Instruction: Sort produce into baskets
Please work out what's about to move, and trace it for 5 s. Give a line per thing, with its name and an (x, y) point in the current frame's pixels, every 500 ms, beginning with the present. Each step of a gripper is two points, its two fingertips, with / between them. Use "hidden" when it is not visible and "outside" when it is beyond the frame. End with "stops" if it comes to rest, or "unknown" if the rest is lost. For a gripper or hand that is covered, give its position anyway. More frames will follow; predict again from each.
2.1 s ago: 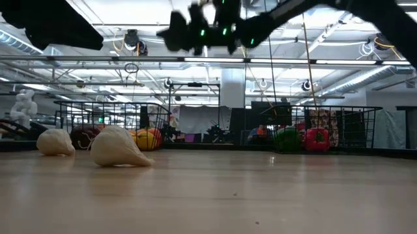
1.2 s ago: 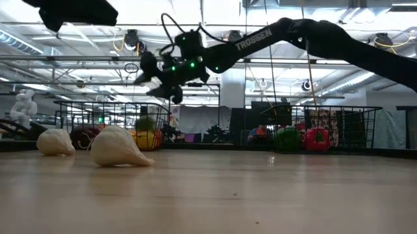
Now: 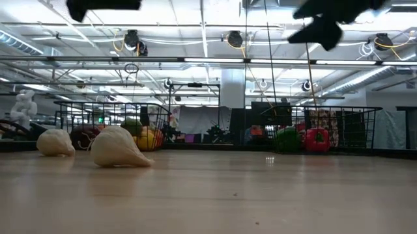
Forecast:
yellow lemon: hidden hidden hidden hidden hidden hidden hidden (414, 114) (318, 62) (226, 30) (182, 52)
robot's left gripper: (140, 4)/outside (182, 22)/(184, 14) (188, 28)/(191, 21) (191, 35)/(195, 28) (196, 56)/(200, 52) (200, 66)/(203, 62) (200, 65)/(203, 62) (200, 64)/(203, 60) (188, 55)/(190, 51) (143, 60)/(143, 56) (138, 55)/(137, 50)
robot's right gripper: (290, 20)/(286, 42) (377, 77)/(355, 92) outside outside outside outside outside outside (295, 57)/(298, 56) (206, 16)/(214, 19) (167, 49)/(173, 56)

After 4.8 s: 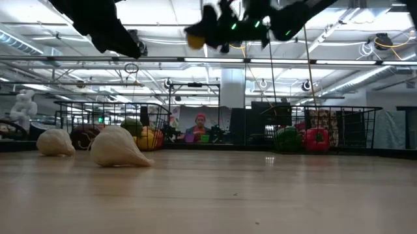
yellow lemon: (195, 39) (162, 72) (155, 95) (148, 118) (145, 127) stops
robot's left gripper: (140, 56)/(139, 52) (135, 50)/(133, 44) (137, 42)/(135, 36) (136, 40)/(134, 34) (138, 40)/(135, 33) (157, 35)/(157, 27) (127, 84)/(129, 80) (71, 97)/(70, 97) (29, 93)/(29, 88) outside (6, 111)/(5, 108)
robot's right gripper: (185, 29)/(192, 36) (151, 64)/(158, 70) (144, 81)/(153, 90) (148, 71)/(157, 83) (225, 56)/(228, 69) (276, 57)/(265, 79) (326, 12)/(283, 61) (330, 22)/(286, 68) (304, 64)/(275, 90) (170, 104)/(176, 108) (139, 144)/(150, 143)

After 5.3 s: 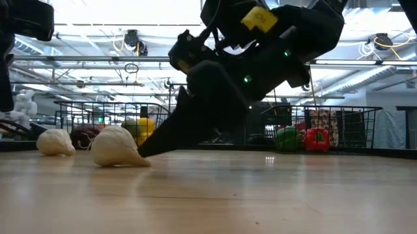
white garlic bulb: (118, 148) (118, 148) (118, 148) (131, 127) (196, 82) (251, 69) (281, 80) (296, 112) (302, 127) (302, 128) (302, 130)
robot's left gripper: (7, 110)/(7, 108) (9, 110)/(8, 107) (14, 109)/(14, 106) (31, 104)/(32, 101) (38, 102)/(40, 99) (37, 109)/(37, 107) (38, 112)/(39, 110) (37, 119)/(37, 117) (26, 120)/(25, 118) (9, 117)/(6, 115) outside
robot's right gripper: (142, 152)/(151, 149) (144, 159)/(152, 155) (138, 164)/(143, 160) (146, 158)/(149, 156) (208, 78)/(208, 78) (276, 57)/(277, 54) (289, 82)/(291, 80) (304, 113)/(306, 111) (297, 106)/(304, 100) (279, 41)/(284, 52) (283, 37)/(282, 51)

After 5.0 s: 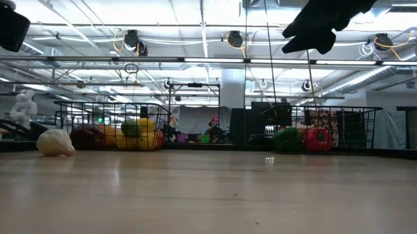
light green chayote squash: hidden hidden hidden (27, 138) (30, 139) (32, 139) (32, 139) (32, 139) (35, 139) (43, 139) (72, 120)
robot's left gripper: outside outside outside outside outside outside outside/(4, 134) outside/(24, 140) outside/(16, 159) (4, 150)/(23, 154) (33, 135)/(48, 137)
robot's right gripper: (283, 37)/(282, 51) (286, 37)/(284, 51) (290, 41)/(287, 54) (290, 41)/(287, 54) (292, 43)/(288, 55) (298, 52)/(295, 63) stops

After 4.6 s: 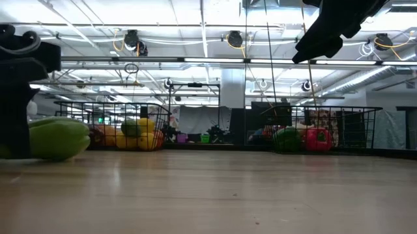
light green chayote squash: (44, 139) (79, 116) (200, 57) (251, 36) (272, 51) (280, 74) (284, 110) (289, 137) stops
robot's left gripper: (6, 150)/(23, 154) (50, 129)/(65, 130) (178, 73)/(193, 70) (239, 49)/(252, 45) (260, 69)/(272, 65) (274, 88)/(288, 84) (268, 93)/(286, 87) (218, 41)/(233, 40) (178, 24)/(194, 29) (144, 29)/(158, 24) (127, 7)/outside
robot's right gripper: (296, 50)/(293, 62) (295, 49)/(292, 60) outside outside outside outside outside outside outside/(337, 4) outside outside

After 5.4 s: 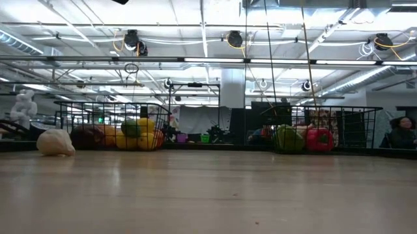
white garlic bulb: hidden (396, 154) (364, 154) (350, 153) (350, 153) (350, 153) (349, 153) (344, 145) (333, 100) (315, 70) (293, 49)
robot's left gripper: (127, 1)/outside (128, 1)/outside (124, 5)/outside (128, 22)/(132, 18) (146, 32)/(152, 38) (149, 36)/(156, 43) (149, 37)/(156, 43) (149, 37)/(156, 43) (149, 37)/(156, 43) (147, 37)/(152, 44) (148, 38)/(153, 46)
robot's right gripper: outside outside (394, 94)/(378, 96) (405, 141)/(372, 133) (396, 173)/(361, 160) (387, 186)/(362, 174) (379, 183)/(363, 175) (375, 181)/(364, 175) (372, 146)/(362, 145) (296, 51)/(296, 51) (298, 56)/(301, 54)

